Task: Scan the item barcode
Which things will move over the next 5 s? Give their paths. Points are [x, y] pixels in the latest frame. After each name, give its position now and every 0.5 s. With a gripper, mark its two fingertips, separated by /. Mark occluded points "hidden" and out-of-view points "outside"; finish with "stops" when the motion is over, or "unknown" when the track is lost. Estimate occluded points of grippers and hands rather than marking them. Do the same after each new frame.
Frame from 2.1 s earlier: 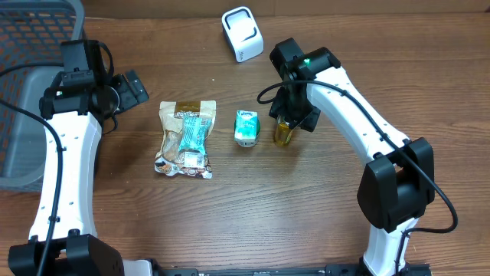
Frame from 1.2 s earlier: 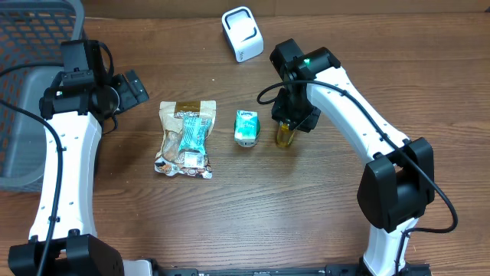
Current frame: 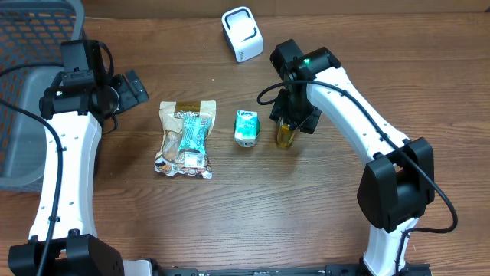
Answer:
yellow liquid bottle: [288, 129] [288, 129] [289, 129] [290, 130] [290, 130] [290, 128] [290, 126] [280, 126] [266, 128] [265, 136] [263, 141]
robot's right gripper: [281, 122]/[302, 129] [282, 123]/[301, 130] [284, 125]/[299, 130] [285, 125]/[299, 129] [286, 126]/[300, 127] [286, 126]/[301, 126] [287, 123]/[297, 124] [290, 120]/[298, 120] [280, 122]/[285, 122] [280, 128]/[285, 129] [280, 137]/[285, 139]

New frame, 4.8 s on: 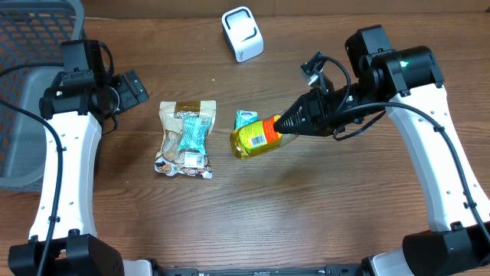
yellow liquid bottle: [264, 136] [260, 147] [267, 134] [276, 112] [287, 62] [266, 36] [249, 15] [248, 16] [247, 17] [271, 32] [322, 71]
robot's right gripper: [279, 130]/[285, 131] [277, 140]/[282, 140] [278, 141]/[282, 141] [288, 103]/[296, 102] [302, 53]/[312, 53] [256, 37]/[266, 33] [248, 32]/[255, 26] [244, 21]/[251, 15] [245, 31]/[250, 26] [254, 28]/[261, 23] [343, 57]/[354, 56]

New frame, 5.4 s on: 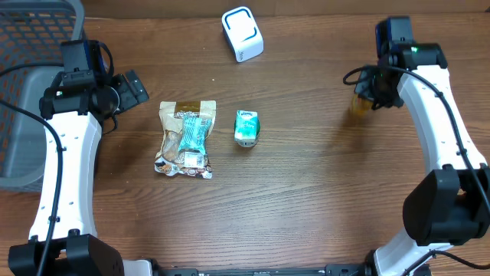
yellow liquid bottle: [364, 101] [364, 113] [363, 119] stops
teal tissue pack: [246, 125] [246, 125] [246, 125] [246, 125] [246, 125] [246, 125] [246, 125] [246, 125] [248, 125] [262, 127] [276, 128]
green-lidded jar: [247, 131] [247, 131] [247, 131] [247, 131] [247, 131] [247, 131] [247, 131] [247, 131] [248, 131] [253, 131] [258, 130]
robot's right gripper: [366, 94]/[375, 97] [365, 106]/[374, 109] [361, 111]/[376, 116] [358, 104]/[382, 112] [354, 74]/[379, 82] [302, 82]/[322, 86] [270, 108]/[292, 110] [259, 113]/[284, 119] [246, 123]/[262, 127] [246, 130]/[257, 133] [269, 133]/[269, 133]

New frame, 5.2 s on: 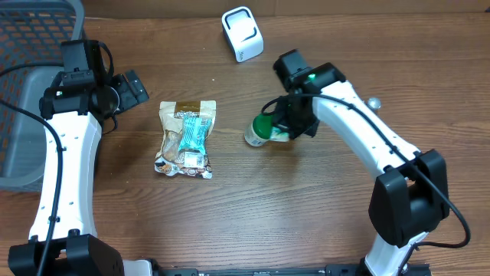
teal tissue pack: [281, 129] [278, 129] [264, 130] [257, 133] [265, 137] [271, 141] stops
green-lidded jar: [260, 130] [255, 130] [240, 130] [226, 131] stops
robot's right gripper: [287, 131]/[287, 131] [287, 132]/[287, 132] [258, 131]/[258, 131] [263, 131]/[264, 131] [267, 137]/[270, 137] [278, 135]/[288, 136] [266, 140]/[274, 139] [270, 140]/[278, 139] [269, 145]/[280, 144] [265, 139]/[278, 138] [259, 134]/[275, 133]

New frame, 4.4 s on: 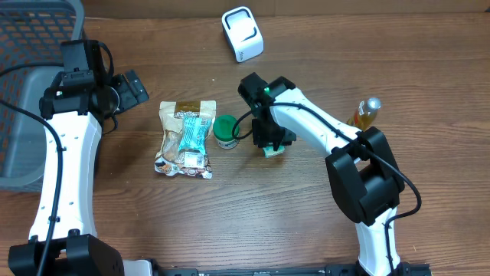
teal tissue pack: [272, 143] [272, 143] [280, 143] [289, 144] [292, 144] [292, 144] [293, 145] [279, 135] [266, 124] [269, 138] [270, 144]
robot's right gripper: [268, 144]/[280, 143] [259, 134]/[274, 132] [266, 140]/[283, 139] [285, 139]/[304, 139] [274, 141]/[289, 141] [279, 141]/[292, 141] [290, 144]/[290, 144] [278, 136]/[278, 136] [267, 123]/[267, 123] [271, 138]/[271, 138] [271, 143]/[277, 146]

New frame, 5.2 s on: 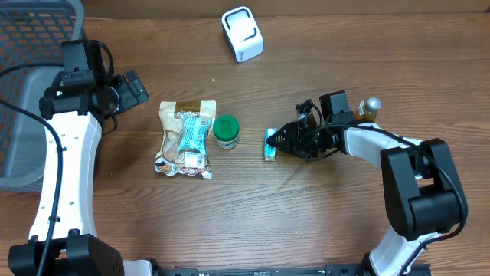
robot's right gripper: [270, 142]/[279, 147] [274, 134]/[287, 142] [281, 130]/[306, 140] [258, 126]/[292, 130] [259, 125]/[293, 129] [259, 125]/[293, 129] [259, 125]/[293, 129] [259, 125]/[293, 129] [259, 125]/[293, 129] [258, 120]/[289, 125] [263, 83]/[297, 94]

